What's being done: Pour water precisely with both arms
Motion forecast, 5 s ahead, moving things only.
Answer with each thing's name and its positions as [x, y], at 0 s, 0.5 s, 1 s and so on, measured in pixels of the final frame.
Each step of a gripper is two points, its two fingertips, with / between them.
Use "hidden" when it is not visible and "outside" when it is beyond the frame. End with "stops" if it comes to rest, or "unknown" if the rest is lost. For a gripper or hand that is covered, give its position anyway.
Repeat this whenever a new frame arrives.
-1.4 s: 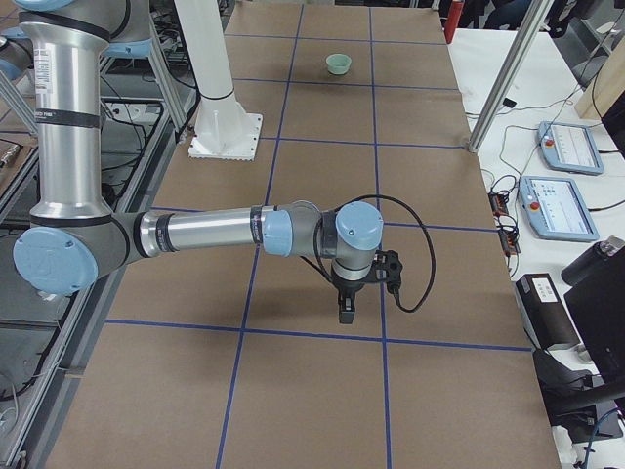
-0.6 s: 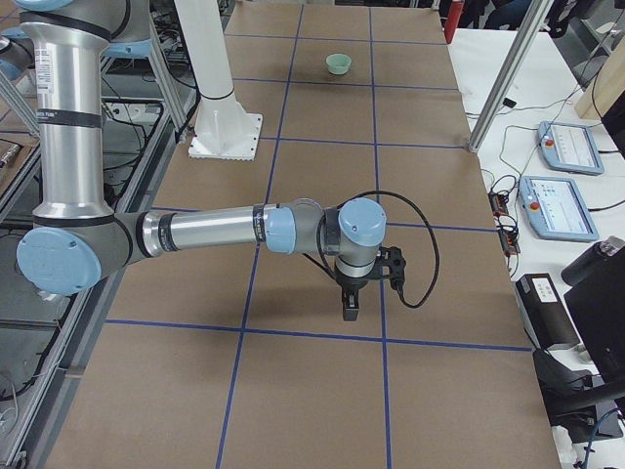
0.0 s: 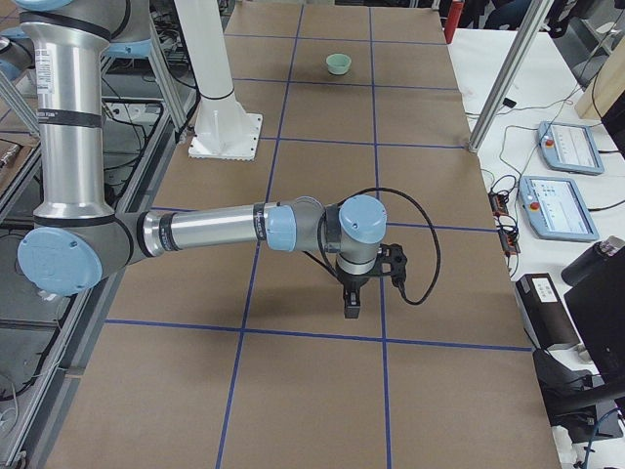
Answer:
pale green bowl: [338, 64] [338, 64] [338, 64] [338, 64] [338, 64] [338, 64] [346, 64] [354, 64] [361, 85] [364, 122] [362, 139]
robot's left gripper: outside [364, 5]/[363, 13] [354, 33]/[356, 40] [339, 50]/[340, 57] [335, 56]/[336, 63] [335, 61]/[335, 65] [335, 63]/[335, 63] [347, 57]/[347, 57] [357, 83]/[357, 83] [359, 121]/[359, 122] [358, 135]/[358, 135]

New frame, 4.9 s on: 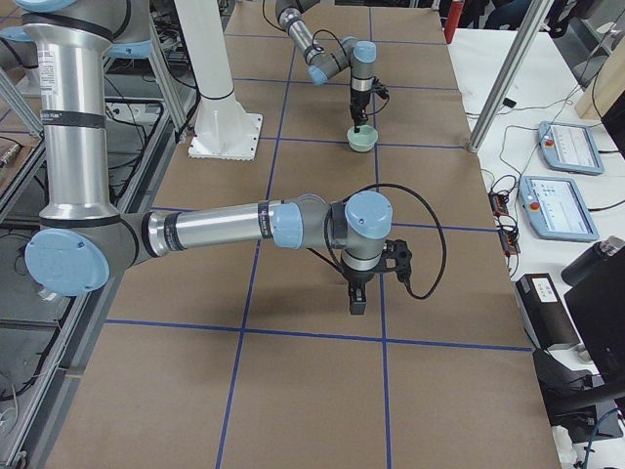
robot's left gripper: [358, 134]/[358, 134] [361, 130]/[363, 133] [368, 102]/[377, 110] [369, 92]/[379, 100] stops
robot's right gripper: [352, 275]/[354, 308] [353, 274]/[356, 307] [371, 261]/[378, 293] [360, 256]/[362, 285] [336, 237]/[330, 264] [327, 231]/[320, 254] [333, 244]/[326, 266] [339, 256]/[333, 278] [344, 255]/[339, 277] [347, 256]/[343, 277] [352, 257]/[349, 278]

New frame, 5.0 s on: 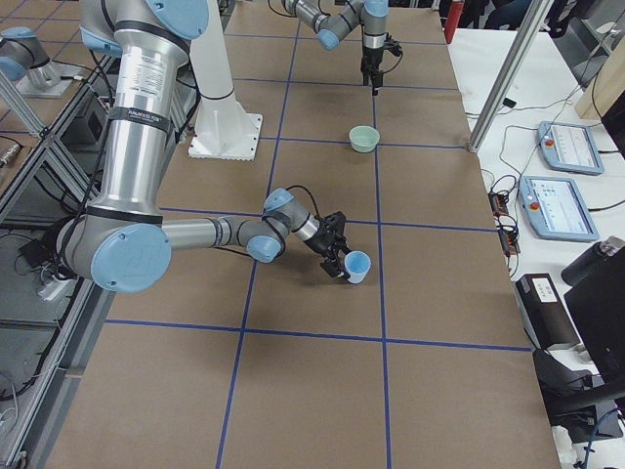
light blue cup: [357, 267] [360, 267] [362, 268] [364, 269] [374, 228] [384, 185] [392, 145] [376, 134] [362, 134] [354, 134] [357, 136]
robot's left gripper: [367, 88]/[375, 98] [367, 89]/[375, 98] [367, 89]/[375, 99] [367, 89]/[375, 98] [367, 87]/[375, 97] [371, 72]/[375, 81] [379, 59]/[382, 69] [382, 54]/[385, 64] [385, 48]/[388, 59] stops
robot's right gripper: [352, 257]/[349, 278] [356, 261]/[352, 282] [361, 263]/[358, 283] [367, 267]/[364, 283] [384, 249]/[385, 265] [406, 185]/[413, 201] [383, 142]/[396, 154] [368, 134]/[382, 143] [355, 131]/[369, 138] [347, 135]/[361, 139] [350, 136]/[365, 138]

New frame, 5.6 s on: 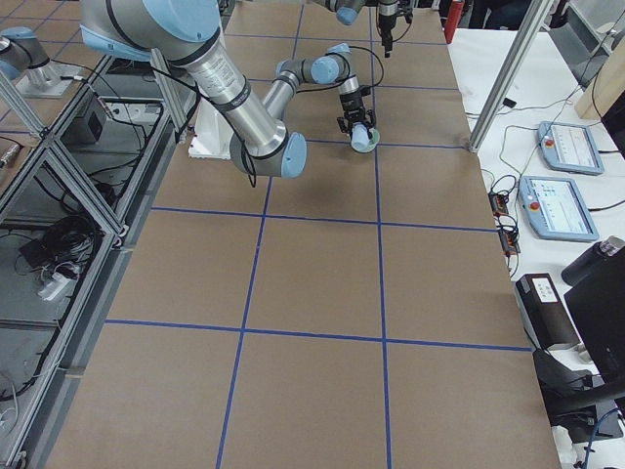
light blue cup: [360, 138] [360, 138] [361, 133] [360, 130] [359, 138] [359, 160] [358, 181] [356, 232] [354, 255] [350, 264] [347, 270]
robot's right gripper: [354, 143]/[370, 140] [354, 146]/[370, 140] [356, 142]/[372, 135] [356, 137]/[371, 131] [357, 131]/[371, 130] [360, 133]/[371, 140] [358, 176]/[366, 188] [356, 234]/[363, 250] [354, 252]/[360, 269] [350, 263]/[356, 280] [346, 266]/[352, 283]

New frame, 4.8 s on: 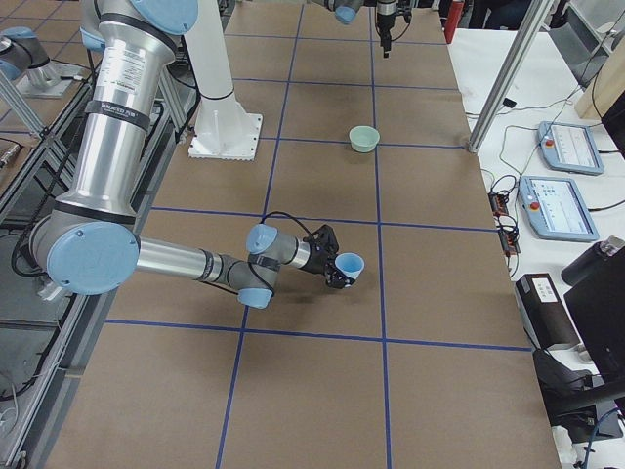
light blue cup: [348, 269] [346, 272] [343, 275] [339, 278] stops
robot's left gripper: [384, 50]/[386, 60] [384, 49]/[387, 60] [385, 49]/[387, 60] [384, 49]/[387, 60] [384, 49]/[387, 60] [384, 49]/[387, 60] [384, 50]/[387, 60] [386, 57]/[388, 67] [372, 81]/[374, 91] [360, 109]/[362, 118] [362, 123]/[363, 133]
robot's right gripper: [348, 265]/[354, 282] [345, 268]/[351, 285] [343, 270]/[350, 288] [339, 269]/[347, 292] [333, 262]/[342, 285] [333, 261]/[343, 285] [347, 261]/[358, 287] [370, 257]/[383, 283] [396, 254]/[411, 279] [390, 266]/[403, 293] [382, 280]/[393, 310]

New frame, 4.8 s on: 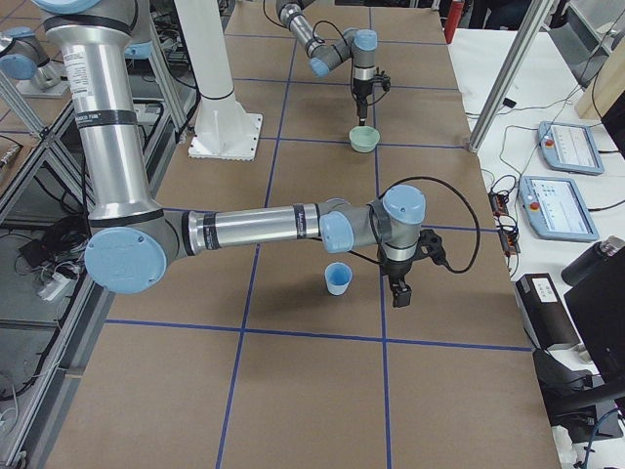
pale green bowl: [364, 139] [365, 139] [367, 139] [364, 126] [358, 98] [352, 71] [347, 53] [342, 47] stops
robot's left gripper: [361, 118]/[362, 128] [362, 126]/[364, 134] [365, 133]/[366, 136] [369, 129]/[369, 129] [378, 86]/[378, 86] [361, 58]/[361, 58] [345, 50]/[345, 50] [343, 43]/[343, 43] [347, 32]/[345, 37] [359, 18]/[357, 27] outside
robot's right gripper: [385, 275]/[397, 304] [381, 281]/[392, 311] [381, 281]/[391, 311] [379, 279]/[388, 310] [376, 279]/[383, 311] [372, 282]/[378, 314] [374, 281]/[380, 313] [374, 281]/[380, 313] [375, 280]/[381, 313] [377, 281]/[383, 314] [376, 290]/[382, 324]

